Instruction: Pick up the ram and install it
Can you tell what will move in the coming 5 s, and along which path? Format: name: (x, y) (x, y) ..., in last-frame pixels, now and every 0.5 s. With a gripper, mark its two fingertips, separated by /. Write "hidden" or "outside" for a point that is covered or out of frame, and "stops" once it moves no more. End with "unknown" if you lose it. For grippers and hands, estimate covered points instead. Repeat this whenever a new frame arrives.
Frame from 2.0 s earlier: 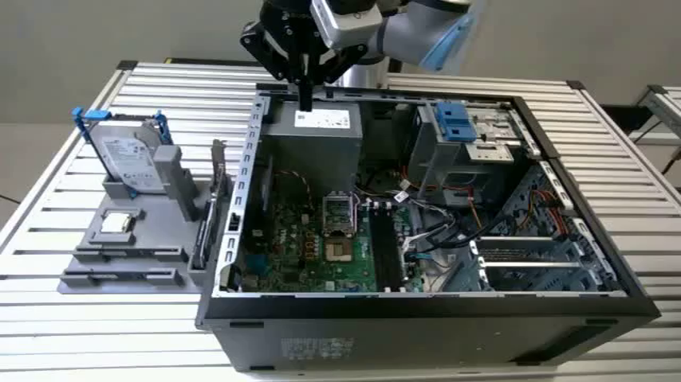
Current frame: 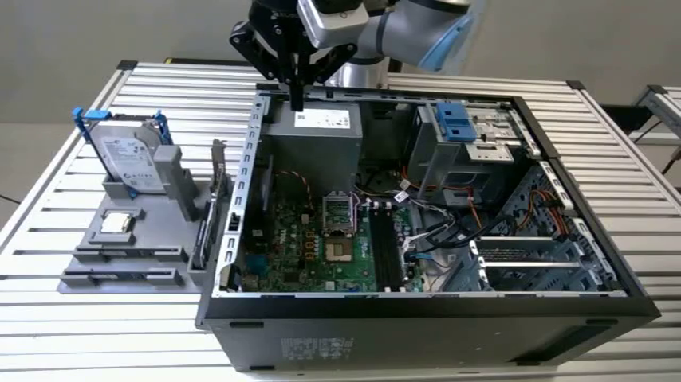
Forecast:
gripper: (299, 107)/(299, 107) (294, 107)/(294, 107) (291, 107)/(291, 107) (287, 107)/(287, 107) (283, 107)/(283, 107) (279, 106)/(279, 106) (275, 106)/(275, 106) (272, 106)/(272, 106) (268, 106)/(268, 106) (264, 106)/(264, 106) (261, 106)/(261, 106)

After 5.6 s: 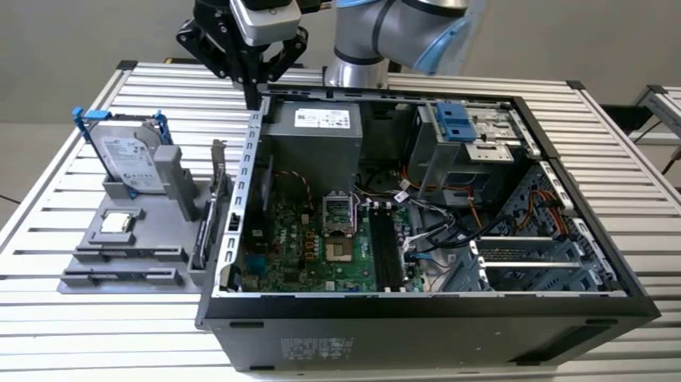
gripper: (257, 106)/(257, 106) (253, 106)/(253, 106) (251, 106)/(251, 106) (249, 106)/(249, 106) (246, 106)/(246, 106) (243, 106)/(243, 106) (238, 105)/(238, 105) (231, 105)/(231, 105) (226, 105)/(226, 105) (221, 105)/(221, 105) (217, 105)/(217, 105)

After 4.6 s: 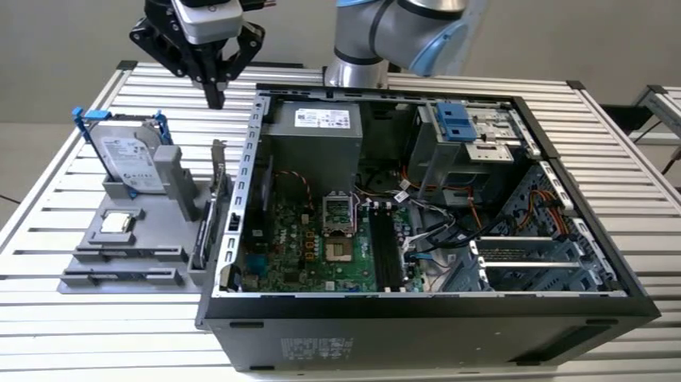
gripper: (220, 105)/(220, 105) (216, 105)/(216, 105) (212, 105)/(212, 105) (207, 104)/(207, 104) (203, 104)/(203, 104) (199, 104)/(199, 104) (195, 104)/(195, 104) (191, 104)/(191, 104) (187, 104)/(187, 104) (184, 104)/(184, 104) (180, 104)/(180, 104)

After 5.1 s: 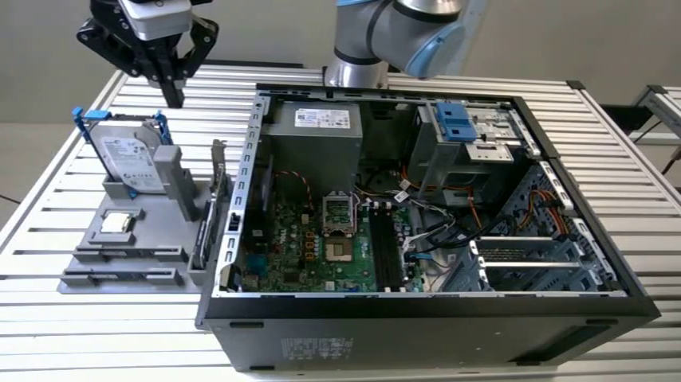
gripper: (179, 104)/(179, 104) (176, 103)/(176, 103) (171, 103)/(171, 103) (165, 103)/(165, 103) (159, 103)/(159, 103) (153, 103)/(153, 103) (147, 103)/(147, 103) (141, 102)/(141, 102) (135, 102)/(135, 102) (130, 102)/(130, 102) (124, 102)/(124, 102)

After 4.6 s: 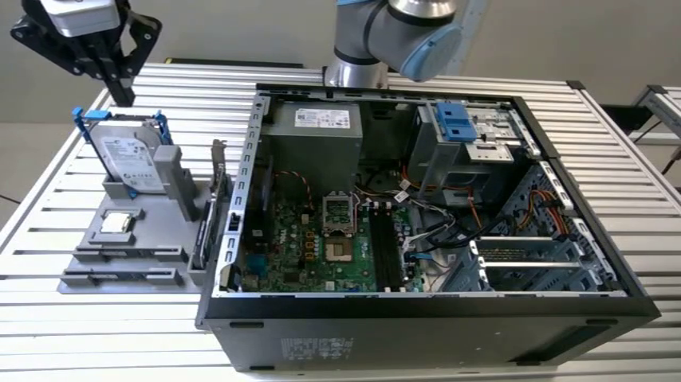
gripper: (129, 102)/(129, 102) (123, 102)/(123, 102) (118, 102)/(118, 102) (113, 102)/(113, 102) (109, 102)/(109, 102) (105, 102)/(105, 102) (100, 101)/(100, 101) (100, 101)/(100, 101) (99, 102)/(99, 102) stops

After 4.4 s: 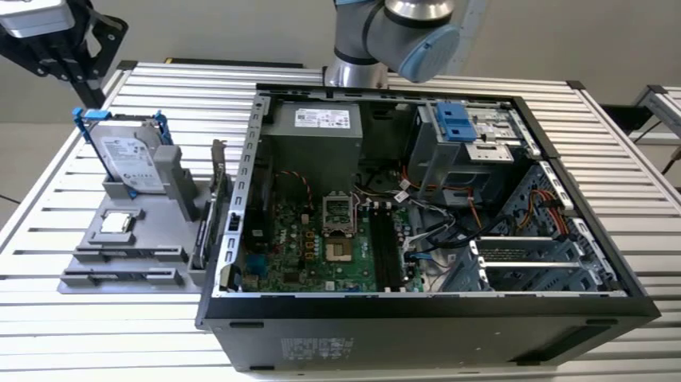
gripper: (98, 104)/(98, 104) (96, 106)/(96, 106) (95, 108)/(95, 108) (93, 111)/(93, 111) (90, 113)/(90, 113) (89, 115)/(89, 115) (87, 116)/(87, 116) (86, 117)/(86, 117) stops

